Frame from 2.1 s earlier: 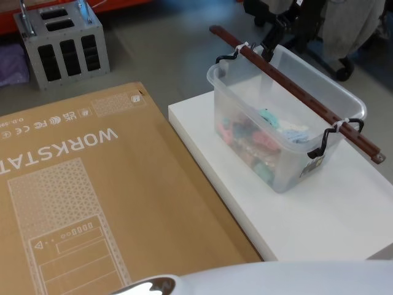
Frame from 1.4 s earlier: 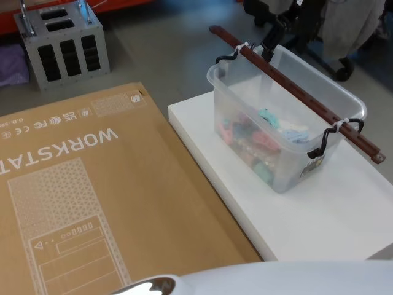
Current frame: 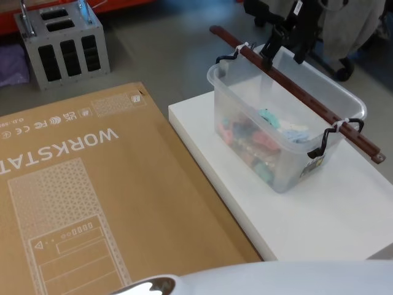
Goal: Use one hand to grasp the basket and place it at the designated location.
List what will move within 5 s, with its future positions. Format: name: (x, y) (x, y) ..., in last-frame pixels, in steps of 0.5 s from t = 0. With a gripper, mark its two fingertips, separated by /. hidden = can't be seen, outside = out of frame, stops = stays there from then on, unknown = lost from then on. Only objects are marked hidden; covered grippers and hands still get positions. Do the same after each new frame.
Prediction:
clear plastic basket with brown rod handle: (282, 118) (282, 118) (282, 118) (282, 118) (282, 118) (282, 118) (282, 118) (288, 114) (285, 97) (280, 76) (273, 59)
black two-finger gripper: (266, 68)/(298, 61) (263, 84)/(294, 77) (260, 101)/(290, 92) (264, 107)/(294, 97) (269, 108)/(293, 100) (277, 106)/(288, 103) (281, 103)/(286, 102) (286, 98)/(290, 96) (285, 78)/(288, 76) (280, 58)/(284, 56) (273, 43)/(277, 41)

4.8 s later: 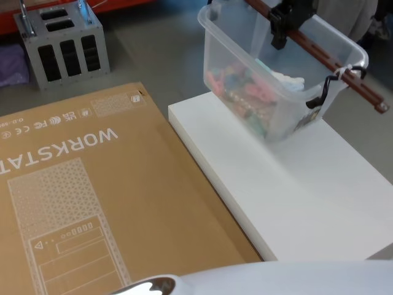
clear plastic basket with brown rod handle: (278, 64) (265, 52) (249, 50) (227, 63) (213, 68) (200, 76) (188, 82) (177, 92) (167, 108) (158, 125) (148, 146)
black two-finger gripper: (278, 47)/(281, 45) (266, 36)/(270, 34) (253, 34)/(257, 32) (232, 43)/(234, 41) (217, 50)/(220, 47) (204, 59)/(206, 56) (192, 66)/(194, 62) (181, 76)/(182, 73) (170, 91)/(171, 88) (160, 108)/(161, 104) (150, 129)/(150, 126)

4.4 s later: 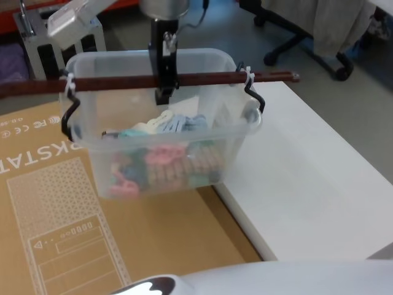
clear plastic basket with brown rod handle: (160, 120) (150, 141) (140, 162) (130, 183) (127, 189) (123, 195) (120, 202) (120, 204) (120, 206) stops
black two-finger gripper: (162, 104)/(163, 100) (152, 125)/(152, 121) (142, 146)/(141, 142) (132, 167)/(130, 163) (130, 174)/(129, 171) (129, 182)/(127, 178) (127, 189)/(125, 185) (127, 192)/(125, 189) (127, 196)/(125, 192) (127, 200)/(125, 196) (125, 201)/(124, 197)

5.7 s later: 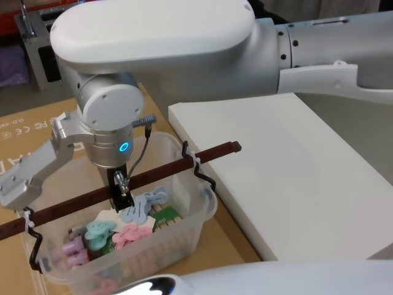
black two-finger gripper: (124, 208)/(122, 205) (123, 212)/(122, 208) (123, 216)/(120, 210) (125, 220)/(120, 205) (126, 224)/(119, 200) (127, 225)/(119, 193) (124, 212)/(116, 183) (120, 199)/(114, 173) (119, 179)/(115, 157) (119, 164)/(116, 144) (120, 166)/(116, 144)

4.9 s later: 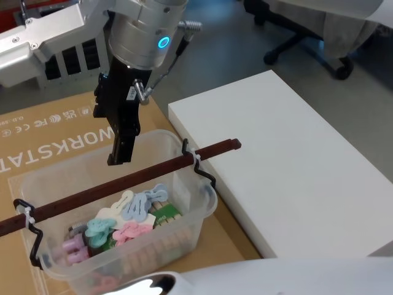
black two-finger gripper: (119, 163)/(116, 141) (122, 177)/(117, 153) (125, 190)/(119, 165) (125, 202)/(118, 175) (125, 214)/(117, 184) (129, 217)/(120, 187) (134, 221)/(123, 190) (137, 224)/(125, 193) (134, 217)/(127, 196) (130, 206)/(127, 197) (129, 202)/(127, 198)

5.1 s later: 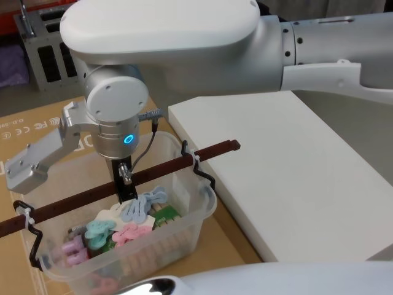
clear plastic basket with brown rod handle: (119, 213) (114, 187) (111, 172) (129, 127) (158, 95) (175, 84) (206, 74) (230, 73) (259, 79) (275, 89) (285, 97)
black two-finger gripper: (128, 202)/(127, 198) (124, 172)/(123, 168) (120, 157)/(120, 153) (140, 109)/(141, 105) (161, 81)/(163, 78) (181, 68)/(184, 65) (211, 60)/(214, 57) (230, 59)/(233, 56) (258, 65)/(262, 62) (278, 72)/(282, 69) (286, 79)/(290, 76)

